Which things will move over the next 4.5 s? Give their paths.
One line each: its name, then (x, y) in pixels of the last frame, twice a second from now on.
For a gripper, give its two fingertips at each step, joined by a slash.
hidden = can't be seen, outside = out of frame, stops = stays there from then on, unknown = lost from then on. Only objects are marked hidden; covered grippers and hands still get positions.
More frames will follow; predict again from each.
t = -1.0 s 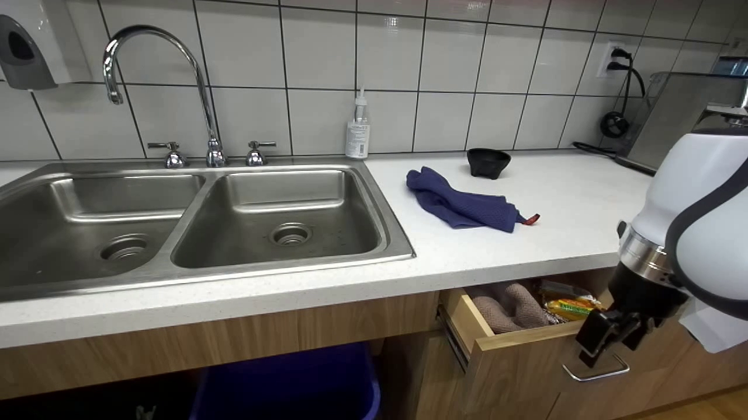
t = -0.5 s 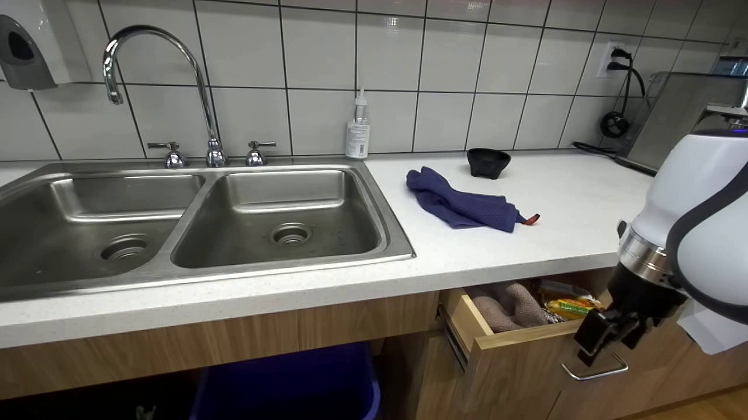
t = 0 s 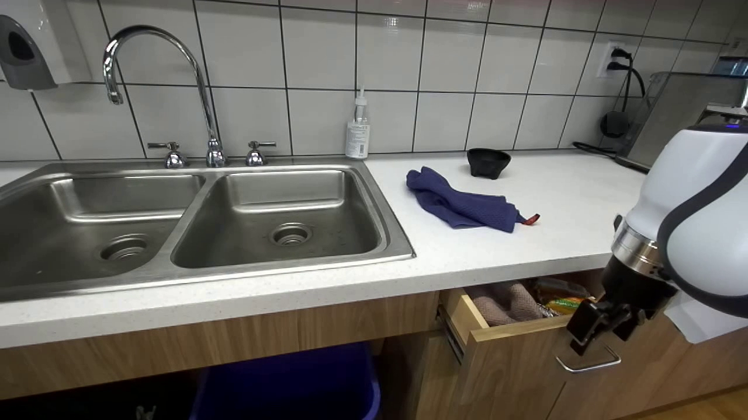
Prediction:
wooden drawer with metal handle: (552, 338) (546, 331) (541, 324) (537, 319) (533, 314) (530, 310) stops
gripper: (615, 335)/(579, 351) (604, 324)/(567, 339) (593, 314)/(556, 327) (582, 305)/(546, 318) (571, 297)/(536, 309) (562, 291)/(526, 303) (558, 293)/(522, 305) (552, 289)/(516, 299) (557, 275)/(520, 283) (562, 262)/(524, 269)

